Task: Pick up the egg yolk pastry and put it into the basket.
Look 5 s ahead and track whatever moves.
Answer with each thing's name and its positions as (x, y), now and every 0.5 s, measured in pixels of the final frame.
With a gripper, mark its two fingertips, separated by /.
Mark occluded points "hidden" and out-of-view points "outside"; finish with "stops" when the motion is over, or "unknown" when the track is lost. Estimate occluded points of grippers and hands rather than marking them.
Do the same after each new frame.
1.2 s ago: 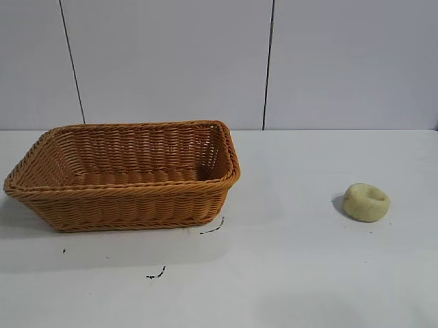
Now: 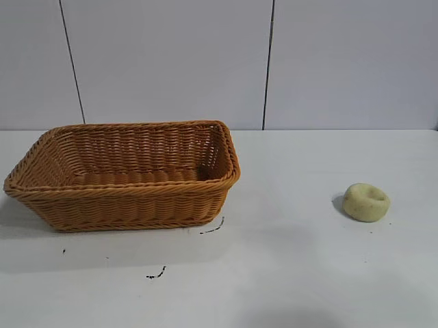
pale yellow egg yolk pastry: (366, 202) (366, 202) (366, 202) (366, 202) (366, 202) (367, 202) (374, 185) (307, 148) (234, 110) (176, 105) (148, 159)
robot's right gripper: outside (412, 145)/outside (372, 153)/(418, 154) (353, 186)/(395, 186) (342, 205)/(382, 204) (360, 207)/(369, 206) (376, 145)/(384, 145) (335, 85)/(342, 84) (206, 78)/(212, 78) (126, 142)/(133, 141) (116, 167)/(147, 160)

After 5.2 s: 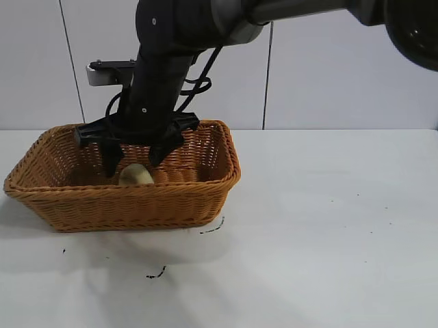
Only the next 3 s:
robot's right gripper: (111, 146)/(150, 139) (197, 85)/(232, 82) (317, 83)/(353, 82) (354, 62)/(394, 63) outside outside outside

